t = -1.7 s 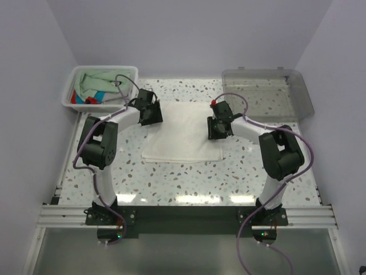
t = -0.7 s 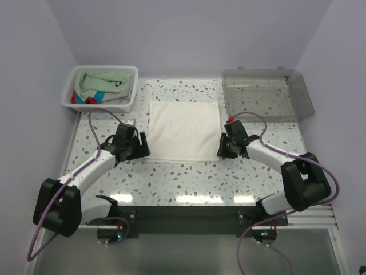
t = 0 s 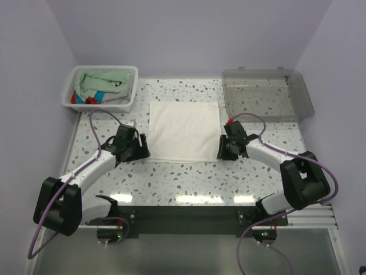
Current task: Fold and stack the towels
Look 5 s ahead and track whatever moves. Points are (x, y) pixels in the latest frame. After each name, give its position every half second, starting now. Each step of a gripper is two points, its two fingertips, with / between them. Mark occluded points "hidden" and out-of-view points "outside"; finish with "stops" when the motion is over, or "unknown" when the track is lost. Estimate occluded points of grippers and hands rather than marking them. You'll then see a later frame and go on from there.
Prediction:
white towel: (184, 131) (184, 131) (184, 131) (185, 132) (187, 134) (189, 136) (190, 136) stops
robot's left gripper: (136, 157)/(149, 154) (136, 157)/(149, 154) (135, 157)/(149, 154) (137, 157)/(148, 155) (139, 160)/(149, 158) (140, 159)/(149, 157) (145, 154)/(150, 153) (152, 137)/(155, 136) (156, 137)/(157, 137) (155, 137)/(156, 136) (151, 138)/(157, 137)
robot's right gripper: (217, 157)/(223, 158) (217, 155)/(221, 156) (218, 157)/(218, 157) (221, 151)/(221, 151) (223, 156)/(223, 156) (228, 160)/(228, 160) (227, 163)/(227, 163) (227, 163)/(227, 163) (228, 163)/(228, 163) (231, 165)/(231, 165) (230, 166)/(232, 166)

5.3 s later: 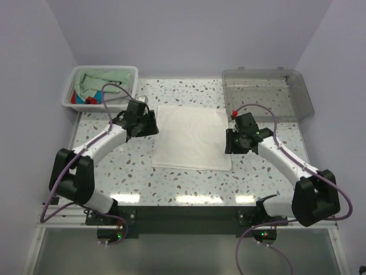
white towel: (192, 137) (192, 138) (183, 149) (181, 151) stops
robot's left gripper: (148, 133)/(158, 131) (159, 155)/(166, 155) (147, 171)/(156, 169) (145, 137)/(157, 134) (144, 128)/(151, 127) (140, 126)/(151, 124) (136, 109)/(150, 114) (144, 111)/(154, 118) (145, 115)/(153, 120) (144, 113)/(152, 118) (143, 116)/(150, 120)
robot's right gripper: (226, 152)/(232, 152) (216, 156)/(221, 156) (218, 175)/(225, 174) (210, 130)/(214, 129) (205, 121)/(208, 120) (210, 122)/(215, 120) (206, 116)/(211, 111) (209, 120)/(213, 116) (210, 121)/(212, 119) stops

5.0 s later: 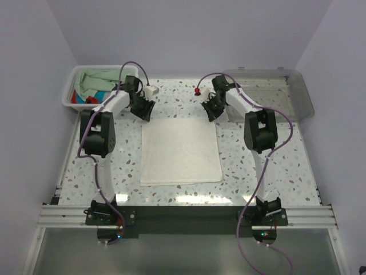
white towel: (181, 151) (183, 147) (184, 143) (187, 141) (188, 146) (189, 149) (190, 151) (191, 151) stops
robot's left gripper: (143, 117)/(150, 121) (145, 120)/(148, 122) (146, 119)/(146, 119) (145, 110)/(145, 110) (144, 130)/(145, 130) (151, 149)/(151, 149) (149, 149)/(149, 149) (150, 160)/(150, 160) (153, 164)/(153, 164) (154, 165)/(154, 165) (155, 159)/(155, 159)
robot's right gripper: (211, 121)/(211, 121) (211, 121)/(211, 121) (211, 113)/(211, 113) (214, 97)/(214, 97) (220, 116)/(220, 116) (225, 128)/(225, 128) (227, 131)/(227, 131) (227, 138)/(227, 138) (227, 141)/(227, 141) (228, 143)/(228, 143) (230, 137)/(230, 137)

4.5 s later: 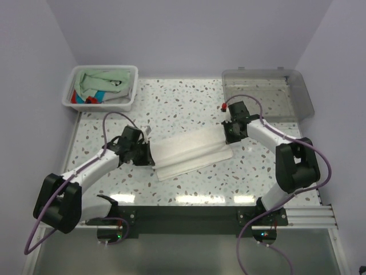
white towel: (192, 153) (193, 153) (195, 152) (197, 152) (198, 151) (195, 152) (190, 151) (191, 151) (186, 150) (174, 147) (174, 147)
robot's left gripper: (154, 164)/(154, 164) (155, 160)/(155, 160) (155, 171)/(158, 171) (151, 158)/(164, 159) (167, 166)/(174, 167) (160, 171)/(163, 170) (141, 163)/(149, 161) (154, 147)/(160, 146) (151, 145)/(159, 144) (161, 136)/(179, 142) (205, 154)/(215, 165)
robot's right gripper: (228, 142)/(228, 142) (230, 137)/(231, 137) (231, 144)/(232, 143) (228, 137)/(238, 136) (223, 147)/(231, 146) (222, 153)/(230, 154) (214, 142)/(222, 143) (216, 134)/(220, 134) (215, 135)/(227, 136) (232, 138)/(251, 141) (241, 149)/(259, 156)

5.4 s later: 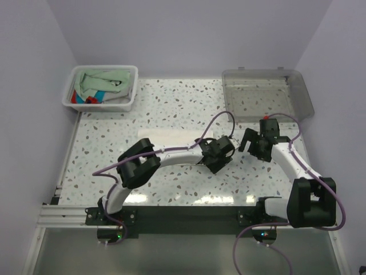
white towel: (174, 147) (176, 148) (178, 149) (180, 150) (181, 150) (182, 150) (191, 141) (208, 116) (226, 99) (239, 94) (246, 93)
robot's left gripper: (207, 158)/(215, 169) (208, 162)/(209, 162) (211, 160)/(211, 161) (211, 161)/(212, 161) (212, 158)/(212, 158) (211, 159)/(212, 160) (187, 134)/(205, 141) (141, 126)/(160, 128) (133, 132)/(153, 134) (132, 134)/(151, 137) (131, 136)/(150, 139)
robot's right gripper: (240, 150)/(257, 157) (235, 147)/(251, 155) (214, 144)/(225, 154) (208, 141)/(217, 151) (205, 142)/(212, 150) (210, 150)/(210, 150) (218, 129)/(218, 129) (222, 90)/(222, 90) (252, 83)/(252, 83) (270, 81)/(270, 81) (277, 82)/(277, 82)

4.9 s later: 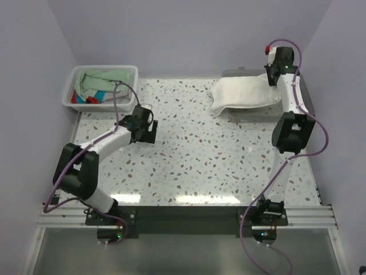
white towel: (245, 93) (249, 94) (255, 98) (261, 101) stops
robot's left gripper: (131, 136)/(150, 139) (132, 137)/(150, 140) (132, 137)/(150, 141) (132, 138)/(150, 141) (133, 138)/(151, 142) (133, 139)/(152, 142) (133, 138)/(152, 141) (133, 135)/(152, 138) (133, 131)/(152, 134) (132, 131)/(152, 134) (132, 128)/(152, 130)
robot's right gripper: (275, 82)/(276, 82) (278, 84)/(278, 84) (280, 87)/(280, 87) (284, 88)/(285, 88) (285, 96)/(300, 89) (265, 92)/(273, 92) (242, 101)/(250, 101) (238, 98)/(249, 97) (250, 102)/(258, 103) (256, 107)/(264, 108) (255, 103)/(266, 105)

